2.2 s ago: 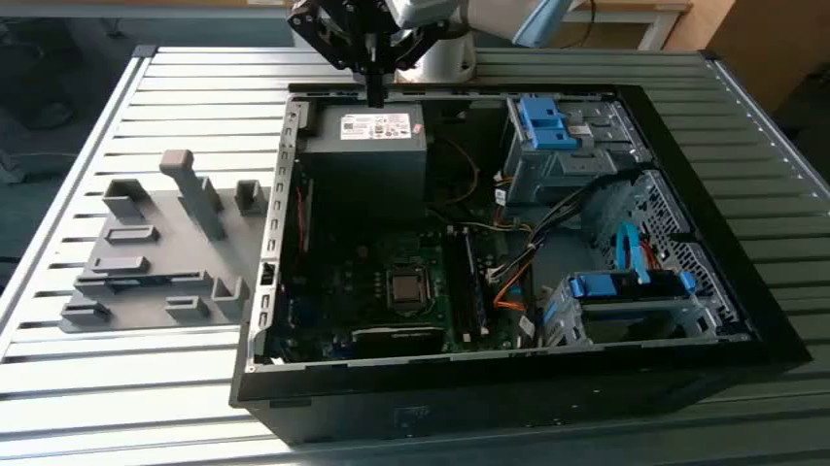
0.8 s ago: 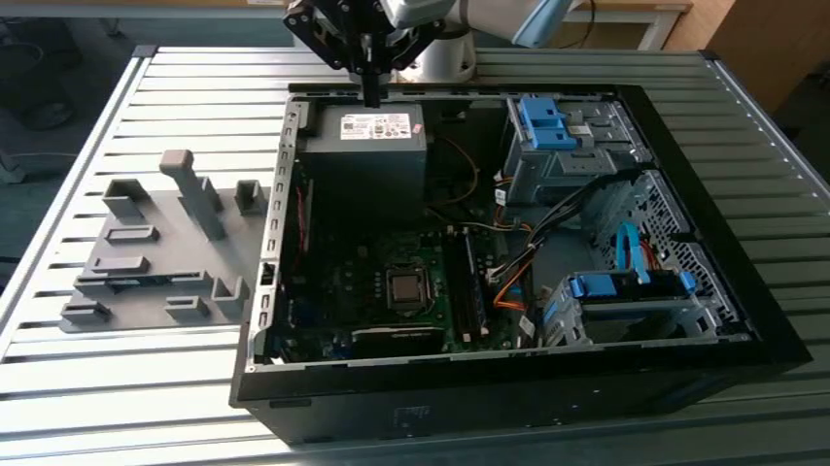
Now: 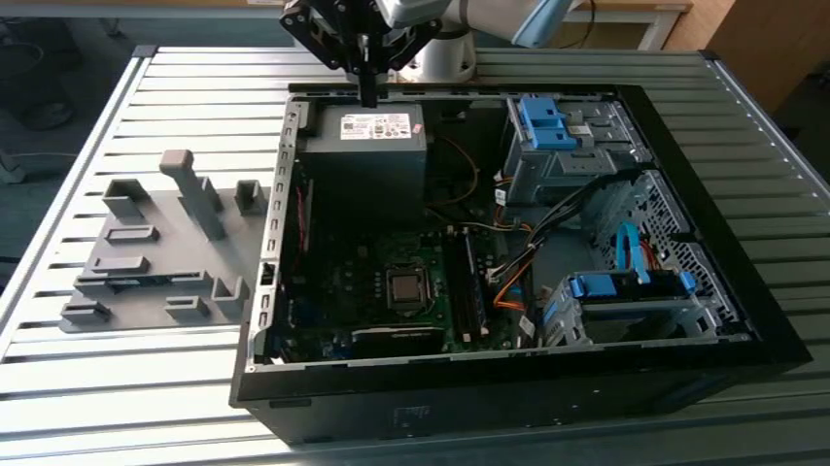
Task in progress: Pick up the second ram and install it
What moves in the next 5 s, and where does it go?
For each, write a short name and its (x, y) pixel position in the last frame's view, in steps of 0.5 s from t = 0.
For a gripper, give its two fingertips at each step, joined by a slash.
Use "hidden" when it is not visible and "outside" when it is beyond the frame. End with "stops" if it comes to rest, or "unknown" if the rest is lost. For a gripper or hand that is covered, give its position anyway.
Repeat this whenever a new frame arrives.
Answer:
gripper: (371, 113)/(370, 113) (370, 113)/(369, 113) (368, 113)/(368, 113) (366, 113)/(365, 113) (362, 113)/(361, 113) (358, 113)/(357, 113) (354, 113)/(353, 113) (351, 114)/(350, 114) (348, 114)/(347, 114) stops

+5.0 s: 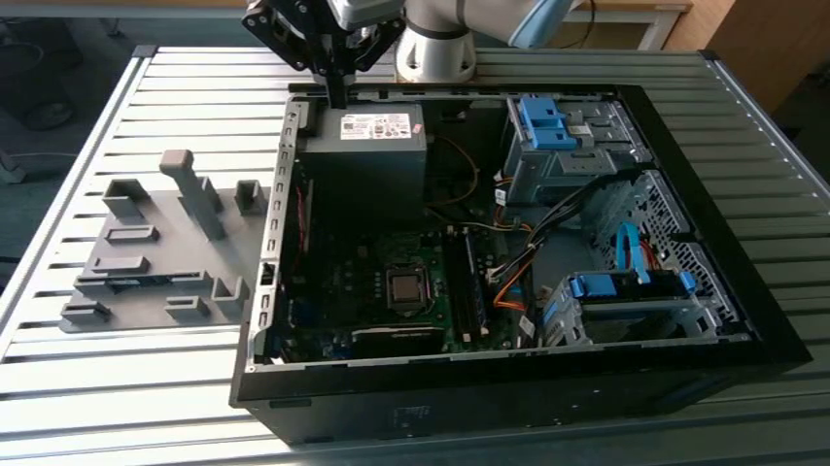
gripper: (342, 114)/(341, 114) (338, 114)/(338, 114) (335, 114)/(335, 114) (332, 115)/(331, 115) (329, 115)/(328, 115) (326, 115)/(325, 115) (323, 115)/(322, 115) (319, 115)/(318, 115) (315, 115)/(315, 115) (312, 115)/(312, 115) (309, 115)/(308, 115)

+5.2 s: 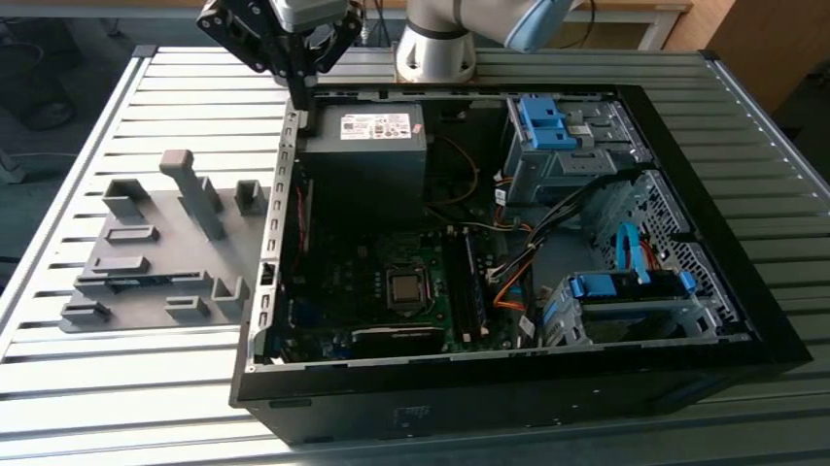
gripper: (307, 116)/(306, 116) (303, 116)/(302, 116) (300, 116)/(299, 116) (297, 116)/(296, 116) (294, 116)/(293, 116) (291, 116)/(290, 116) (288, 117)/(288, 117) (285, 117)/(285, 117) stops

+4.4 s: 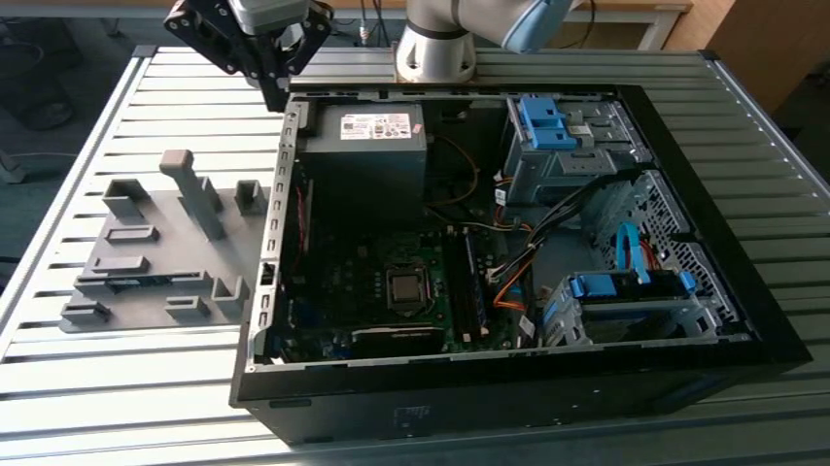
gripper: (282, 117)/(281, 117) (281, 117)/(280, 117) (280, 118)/(280, 117) (278, 121)/(277, 121) (276, 122)/(276, 122) (274, 122)/(273, 122) (272, 122)/(271, 122) (271, 122)/(271, 122) (267, 122)/(267, 122) (263, 122)/(262, 122) (259, 123)/(258, 122)

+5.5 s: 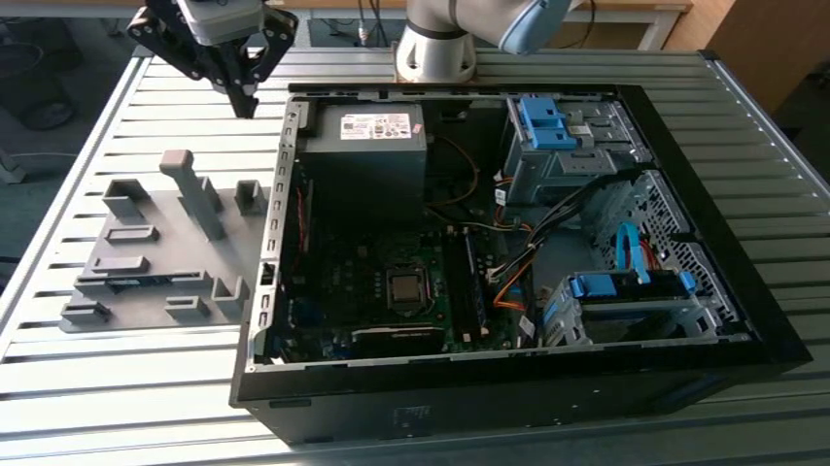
gripper: (252, 123)/(252, 123) (244, 123)/(244, 123) (236, 123)/(236, 123) (229, 123)/(228, 123) (223, 124)/(222, 124) (214, 124)/(214, 124) (205, 128)/(205, 128) (199, 133)/(199, 133) (195, 136)/(195, 136) (188, 138)/(187, 138) (179, 139)/(178, 139)

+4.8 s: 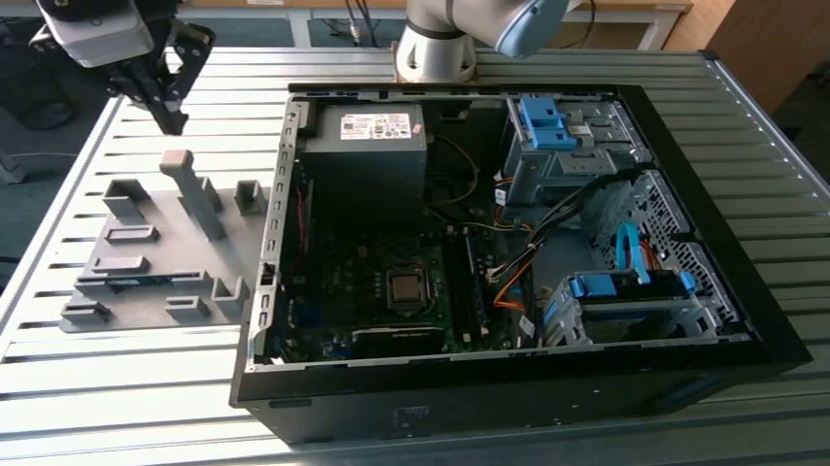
gripper: (183, 139)/(182, 139) (173, 140)/(172, 140) (164, 141)/(164, 141) (156, 142)/(155, 142) (146, 145)/(146, 144) (140, 146)/(139, 146) (133, 148)/(132, 148) (123, 152)/(123, 152) (108, 156)/(108, 156) (92, 159)/(91, 159) (87, 159)/(86, 159)

